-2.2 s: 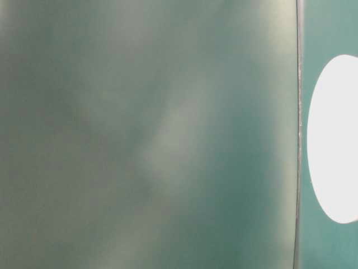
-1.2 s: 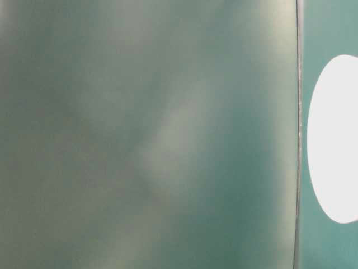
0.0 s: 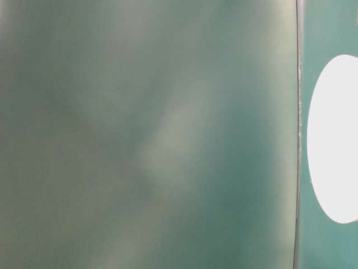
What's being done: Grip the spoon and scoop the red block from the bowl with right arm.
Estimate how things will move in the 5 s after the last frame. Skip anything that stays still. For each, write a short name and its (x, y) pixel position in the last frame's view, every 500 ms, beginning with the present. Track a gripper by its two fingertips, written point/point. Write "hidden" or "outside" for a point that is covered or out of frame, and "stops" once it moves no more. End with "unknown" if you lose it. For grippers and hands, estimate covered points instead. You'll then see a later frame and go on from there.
red plastic spoon: (357, 20) (309, 19) (253, 29) (231, 43) (239, 56) (258, 59) (279, 59) (301, 68) (315, 62) (324, 75) (322, 104)
black robot gripper: outside outside outside outside (211, 25)/(216, 22) (224, 31)/(228, 28) (239, 38)/(242, 36) (257, 54)/(259, 52) (281, 54)/(283, 53) (298, 67)/(299, 67) (300, 93)/(301, 94)

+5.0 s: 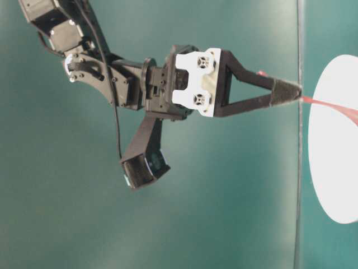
red plastic spoon: (322, 103) (320, 125) (318, 140) (319, 143) (319, 142) (315, 138) (312, 133) (299, 127) (282, 120) (265, 113) (237, 111)
small orange-red block: hidden (356, 183) (354, 198) (354, 203) (352, 202) (344, 194) (336, 186) (317, 179) (296, 172) (274, 165) (242, 165)
white bowl: (336, 139) (335, 142) (333, 150) (332, 151) (331, 150) (332, 145) (334, 140) stops
black robot gripper: (300, 92)/(301, 94) (296, 110)/(298, 110) (293, 123)/(294, 122) (294, 126)/(296, 125) (293, 125)/(295, 123) (289, 116)/(292, 114) (285, 107)/(288, 104) (273, 98)/(277, 94) (257, 88)/(262, 85) (242, 78)/(247, 75) (215, 75)/(221, 73)

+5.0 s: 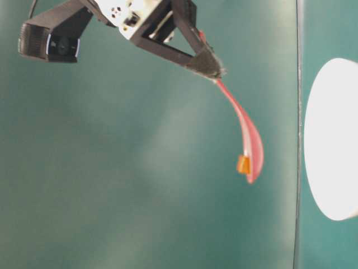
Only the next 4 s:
red plastic spoon: (239, 111) (217, 109) (208, 112) (201, 112) (196, 110) (192, 104) (190, 101) stops
small orange-red block: (244, 165) (222, 164) (211, 169) (204, 168) (199, 167) (196, 155) (194, 148) stops
black robot gripper: (217, 76)/(223, 73) (197, 74)/(203, 71) (187, 77)/(193, 74) (180, 76)/(187, 73) (176, 75)/(183, 72) (173, 68)/(180, 66) (171, 64)/(177, 62) stops

